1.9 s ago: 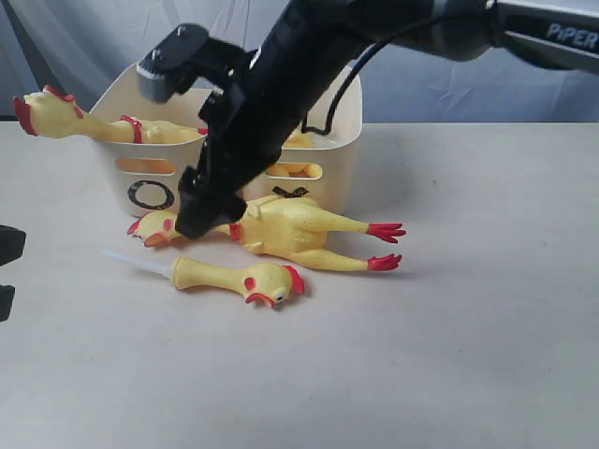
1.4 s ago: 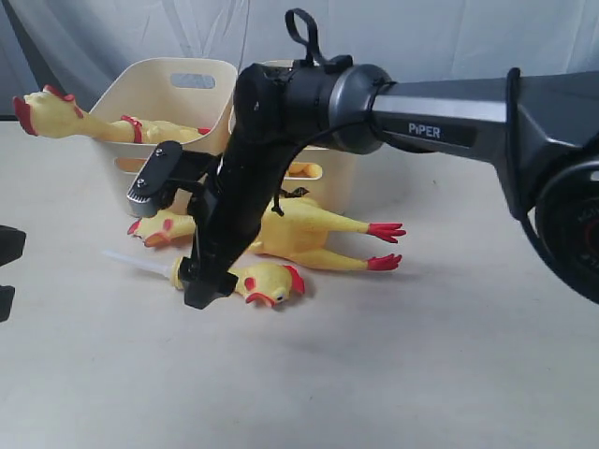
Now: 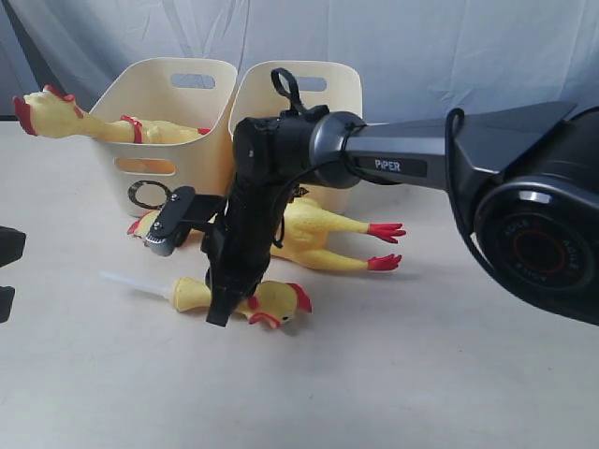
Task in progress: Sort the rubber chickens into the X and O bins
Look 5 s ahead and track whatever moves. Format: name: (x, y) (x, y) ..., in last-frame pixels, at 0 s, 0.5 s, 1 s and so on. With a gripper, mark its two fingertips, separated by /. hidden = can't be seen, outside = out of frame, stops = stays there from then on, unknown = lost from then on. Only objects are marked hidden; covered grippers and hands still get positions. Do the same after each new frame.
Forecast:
detached rubber chicken head with white tube: (232, 297) (206, 218) (180, 139) (154, 60) (236, 47) (289, 52) (299, 82) (290, 110) (287, 120) (284, 130) (281, 140)
left gripper: (11, 302)/(22, 242) (11, 302)/(22, 243) (11, 303)/(22, 243) (11, 303)/(22, 243) (11, 304)/(22, 244) (11, 304)/(23, 244) (11, 305)/(23, 245) (11, 306)/(23, 246) (17, 309)/(37, 244) (24, 312)/(50, 243) (30, 314)/(64, 241)
right gripper: (216, 322)/(228, 289) (183, 248)/(197, 214) (151, 174)/(167, 139) (118, 100)/(136, 64) (194, 64)/(216, 40) (246, 58)/(270, 41) (263, 98)/(285, 80) (261, 124)/(283, 106) (278, 117)/(299, 110) (295, 110)/(316, 114) (312, 103)/(332, 119)

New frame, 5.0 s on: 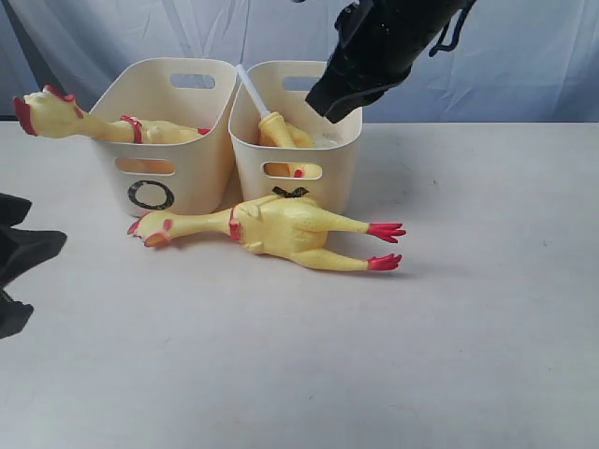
left gripper: (30, 314)/(64, 241) (70, 318)/(94, 246) (111, 322)/(125, 251) (151, 320)/(157, 251) (182, 300)/(189, 238) (188, 297)/(195, 235) stops
right gripper: (312, 103)/(332, 119) (355, 141)/(361, 142) (399, 178)/(390, 164) (433, 208)/(413, 182) (433, 206)/(411, 181) (431, 205)/(410, 181) (430, 206)/(408, 182) (422, 213)/(405, 187) stops

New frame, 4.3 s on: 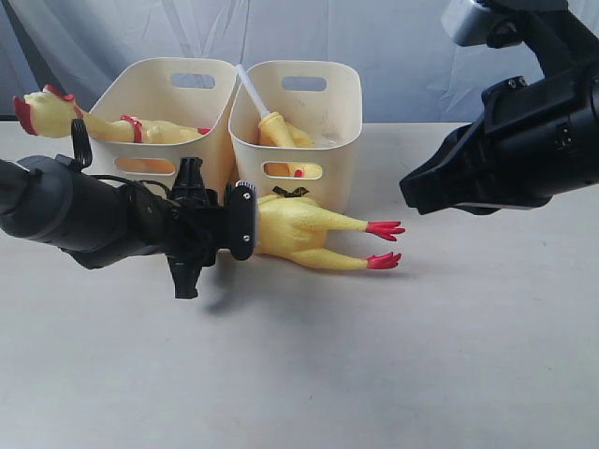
whole yellow rubber chicken: (274, 232) (274, 232) (274, 232) (274, 232) (274, 232) (278, 232) (280, 232) (280, 232) (280, 231) (291, 253) (264, 272)
left gripper: (186, 296)/(195, 236) (186, 294)/(195, 235) (186, 293)/(195, 234) (186, 292)/(194, 234) (186, 287)/(196, 229) (202, 280)/(208, 226) (205, 287)/(210, 231) (205, 287)/(211, 232) (206, 288)/(211, 234) (212, 304)/(215, 251) (205, 323)/(212, 288)
right gripper: (420, 211)/(402, 186) (420, 211)/(402, 186) (420, 211)/(402, 186) (420, 211)/(402, 186) (419, 210)/(402, 186) (419, 210)/(402, 186) (419, 210)/(402, 186) (419, 210)/(402, 186) (419, 210)/(402, 186) (419, 211)/(402, 186) (485, 224)/(457, 178)

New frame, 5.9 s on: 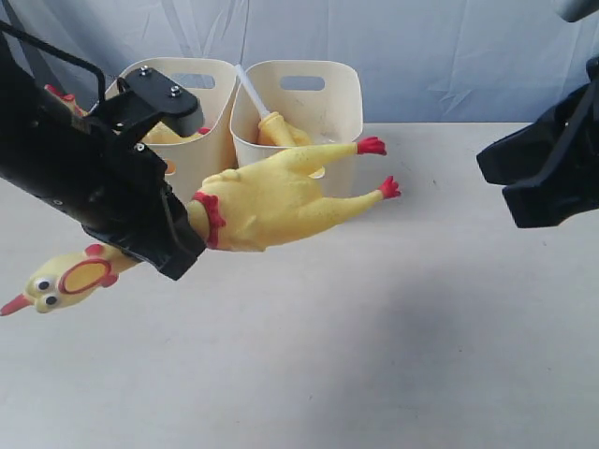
whole yellow rubber chicken: (229, 215) (154, 114) (101, 33) (135, 72) (154, 101) (163, 114) (171, 123) (176, 126) stops
left gripper: (178, 271)/(192, 241) (123, 156)/(119, 136) (89, 65)/(70, 56) (127, 104)/(103, 93) (151, 130)/(126, 121) (165, 135)/(138, 127) (173, 126)/(140, 122) (153, 67)/(118, 66) (90, 39)/(63, 30) (51, 70)/(27, 74) outside
right gripper: (516, 222)/(481, 165) (515, 222)/(479, 165) (514, 221)/(476, 166) (512, 220)/(473, 166) (512, 222)/(473, 168) (512, 223)/(473, 169) (512, 224)/(473, 170) (511, 220)/(472, 167) (497, 219)/(475, 145) (572, 268)/(537, 155) outside

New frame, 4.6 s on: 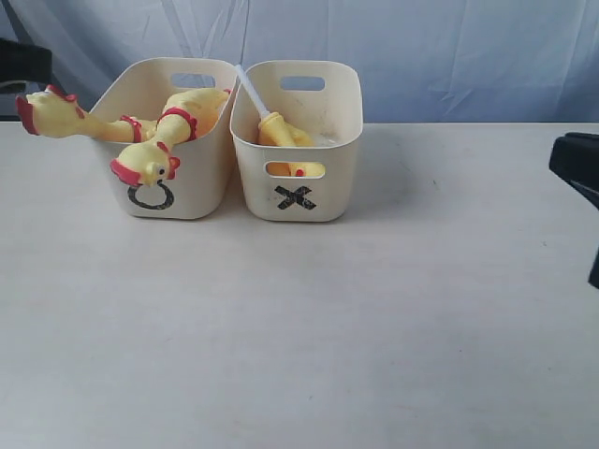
right gripper: (592, 281)/(552, 159) outside (591, 254)/(597, 201) (591, 254)/(597, 201) outside outside outside outside outside outside outside

